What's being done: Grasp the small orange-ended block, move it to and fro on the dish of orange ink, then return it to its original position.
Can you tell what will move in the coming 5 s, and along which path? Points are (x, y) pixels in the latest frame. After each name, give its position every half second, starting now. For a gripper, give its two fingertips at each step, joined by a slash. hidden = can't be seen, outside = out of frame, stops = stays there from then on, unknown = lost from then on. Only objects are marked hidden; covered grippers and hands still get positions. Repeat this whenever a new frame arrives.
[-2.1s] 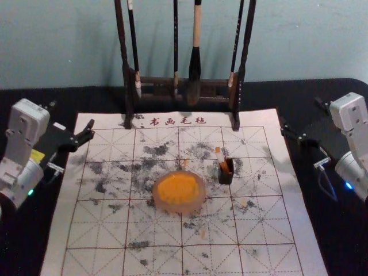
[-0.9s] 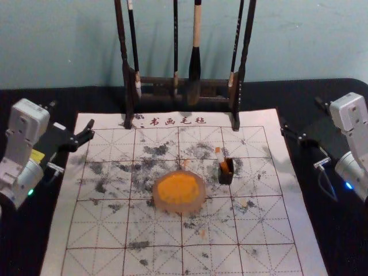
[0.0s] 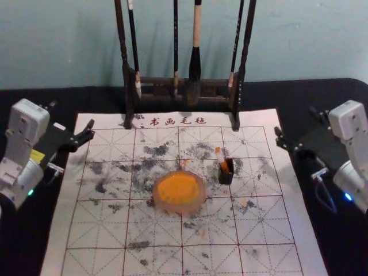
orange ink stick: (223, 162) (223, 162) (223, 162) (223, 162) (223, 162) (223, 162) (223, 162) (223, 161) (223, 161) (224, 157) (222, 148)
robot's right gripper: (277, 128)/(310, 108) (251, 156)/(282, 133) (221, 170)/(252, 144) (209, 166)/(239, 143) (204, 161)/(235, 139) (204, 161)/(235, 139) (209, 157)/(228, 143) (217, 153)/(222, 149) (217, 152)/(222, 149) (221, 150)/(226, 147) (226, 140)/(231, 137)

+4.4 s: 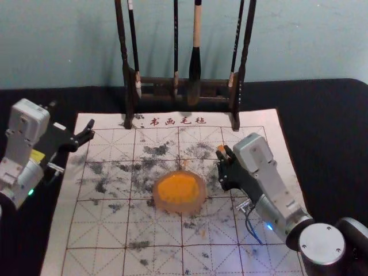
orange ink stick: (224, 159) (223, 150) (221, 141) (220, 132) (198, 147) (185, 160) (180, 165) (178, 166) (178, 167) stops
robot's right gripper: (219, 151)/(224, 147) (224, 144)/(229, 141) (233, 126)/(238, 123) (222, 119)/(226, 116) (196, 137)/(199, 133) (182, 149)/(185, 145) (178, 154)/(181, 150) (175, 154)/(178, 150) (176, 154)/(179, 150) (176, 157)/(180, 154) (178, 157)/(182, 153)

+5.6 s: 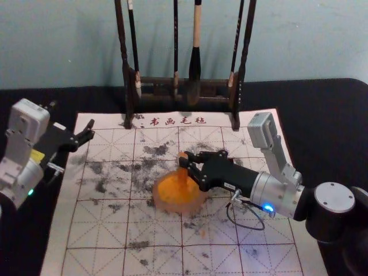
orange ink stick: (182, 170) (184, 171) (186, 176) (184, 180) (177, 184) (171, 184) (169, 177) (174, 171) (180, 173) (185, 174) (186, 178)
robot's right gripper: (181, 157)/(185, 154) (183, 159)/(186, 155) (186, 163)/(189, 159) (183, 170)/(186, 166) (176, 174)/(179, 170) (169, 172)/(172, 168) (167, 164)/(171, 160) (173, 160)/(176, 156) (179, 158)/(182, 155) (186, 160)/(189, 156) (186, 166)/(189, 162)

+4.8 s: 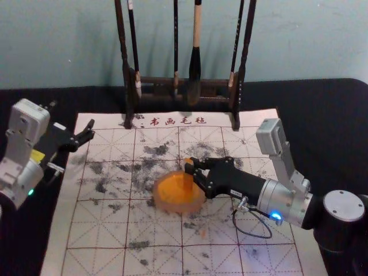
orange ink stick: (189, 175) (183, 183) (174, 184) (171, 180) (168, 177) (172, 172) (176, 171) (183, 170) (187, 173) (185, 179) (179, 183)
robot's right gripper: (187, 164)/(190, 160) (182, 171)/(185, 167) (172, 172)/(175, 168) (166, 170)/(169, 166) (166, 164)/(170, 160) (171, 160)/(174, 156) (175, 159)/(178, 155) (181, 158)/(184, 154) (187, 162)/(190, 158) (184, 168)/(187, 164) (177, 172)/(180, 168)

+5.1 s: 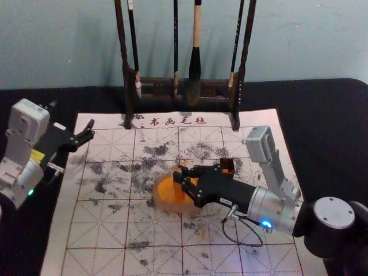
orange ink stick: (178, 183) (171, 185) (169, 179) (169, 176) (174, 175) (178, 174) (180, 171) (183, 158) (201, 144) (230, 137) (233, 147)
robot's right gripper: (175, 172)/(179, 168) (169, 173)/(173, 169) (166, 167)/(169, 163) (167, 164)/(170, 160) (171, 164)/(175, 160) (177, 162)/(180, 158) (179, 161)/(182, 157) (180, 146)/(183, 142) (204, 130)/(208, 126) (233, 128)/(237, 124) (235, 137)/(240, 134)

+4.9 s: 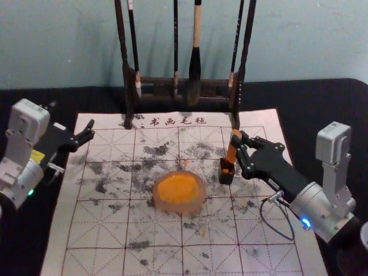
orange ink stick: (233, 146) (232, 150) (231, 152) (232, 154) (232, 155) (231, 157) (231, 158) (231, 160) stops
robot's right gripper: (235, 135)/(240, 132) (234, 140)/(239, 137) (232, 142)/(237, 139) (233, 142)/(238, 140) (233, 144)/(238, 142) (233, 146)/(237, 143) (233, 147)/(237, 145) (234, 149)/(239, 146) stops

